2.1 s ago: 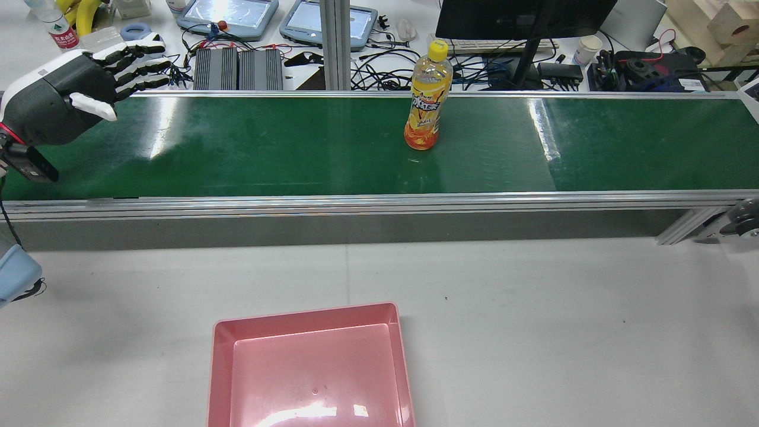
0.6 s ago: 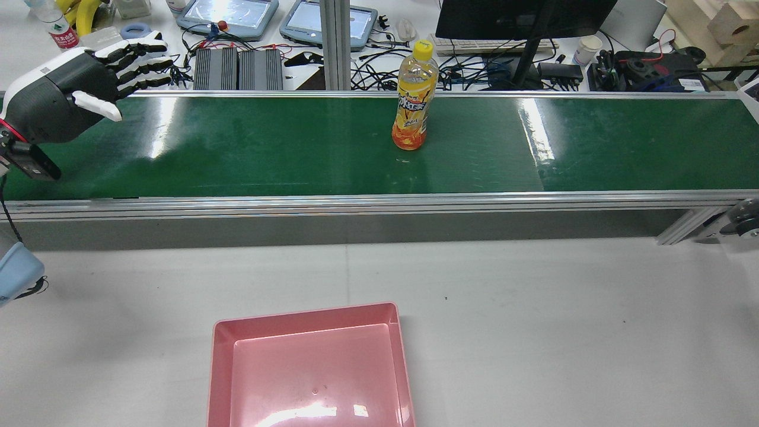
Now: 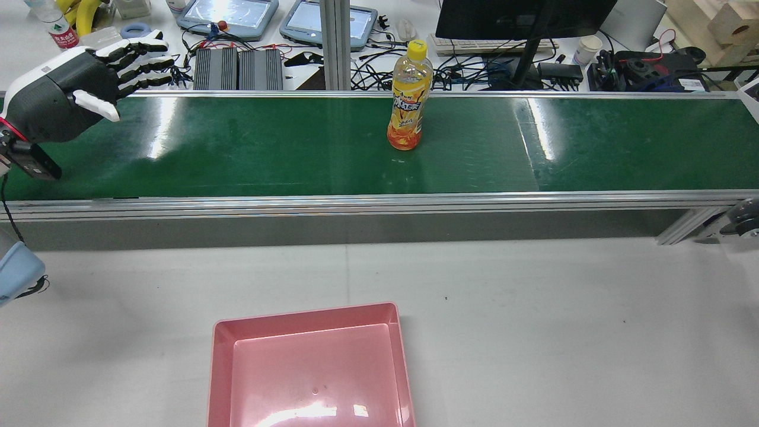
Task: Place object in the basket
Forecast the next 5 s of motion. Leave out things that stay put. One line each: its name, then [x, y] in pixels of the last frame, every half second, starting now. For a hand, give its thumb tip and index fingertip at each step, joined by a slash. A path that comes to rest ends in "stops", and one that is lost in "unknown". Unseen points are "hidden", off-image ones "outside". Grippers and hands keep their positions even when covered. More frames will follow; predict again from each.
iced tea bottle with yellow cap: [409, 97] [404, 97] [401, 97] [397, 97] [392, 97] [388, 97] [383, 97] [378, 97] [373, 97] [369, 97] [365, 97]

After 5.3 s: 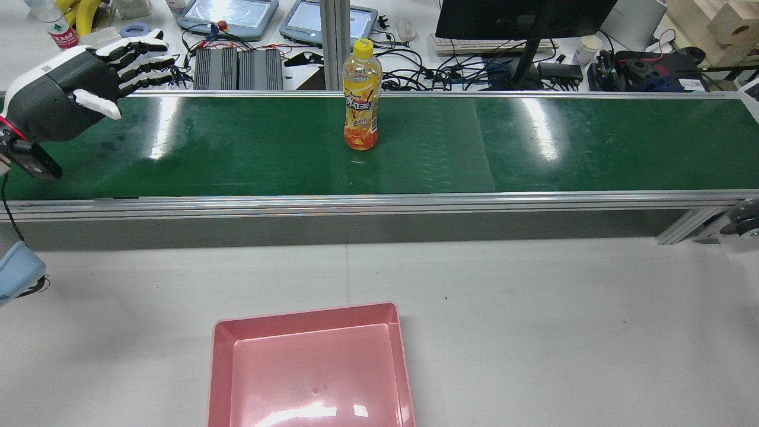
iced tea bottle with yellow cap: [362, 97] [357, 97] [352, 97] [347, 97] [343, 97] [338, 97] [334, 97] [330, 97] [326, 97] [321, 97] [316, 97]
left robot hand: [119, 117]/[167, 46] [119, 117]/[167, 46] [119, 113]/[169, 39] [137, 108]/[181, 36] [159, 99]/[199, 28] [182, 96]/[219, 26] [203, 111]/[236, 41] [220, 121]/[250, 51] [234, 120]/[261, 51] [258, 112]/[281, 46] [277, 116]/[299, 51]

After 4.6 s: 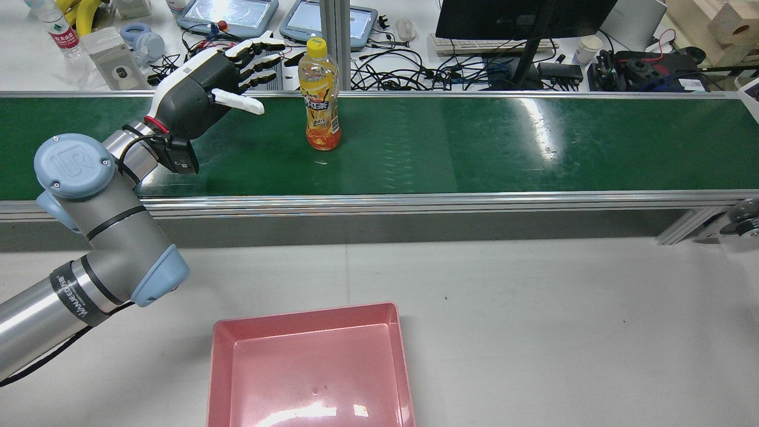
iced tea bottle with yellow cap: [320, 97] [315, 97] [311, 97] [306, 97] [299, 100] [306, 99] [311, 117] [317, 153] [325, 215] [321, 241] [306, 269]
left robot hand: [262, 110]/[285, 45] [280, 117]/[302, 52] [293, 116]/[314, 50] [307, 114]/[326, 53] [321, 104]/[325, 75] [333, 100]/[333, 80] [340, 120]/[343, 99] [347, 158]/[352, 135] [355, 226]/[364, 196] [354, 255]/[376, 218] [340, 287]/[381, 201]

